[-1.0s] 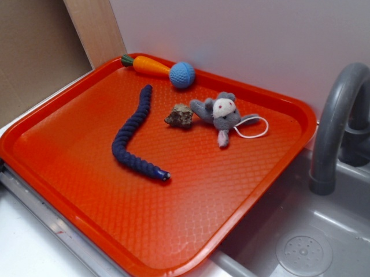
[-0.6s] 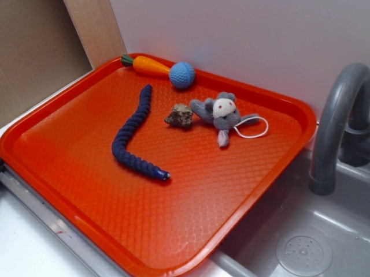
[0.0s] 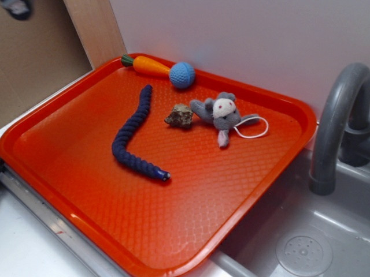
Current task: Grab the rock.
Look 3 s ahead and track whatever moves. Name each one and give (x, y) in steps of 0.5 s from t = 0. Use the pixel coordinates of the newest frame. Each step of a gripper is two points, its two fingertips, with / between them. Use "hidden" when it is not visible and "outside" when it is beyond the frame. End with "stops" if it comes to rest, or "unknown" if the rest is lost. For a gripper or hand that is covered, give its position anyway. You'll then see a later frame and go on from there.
brown rock: (180, 117) (180, 117) (180, 117) (180, 117) (186, 119) (181, 122) (155, 98)
robot's right gripper: outside/(23, 0) outside/(113, 27) (161, 47)/(141, 74) (183, 83)/(166, 107) (202, 107)/(182, 131) (192, 114)/(180, 130) (159, 85)/(152, 101)

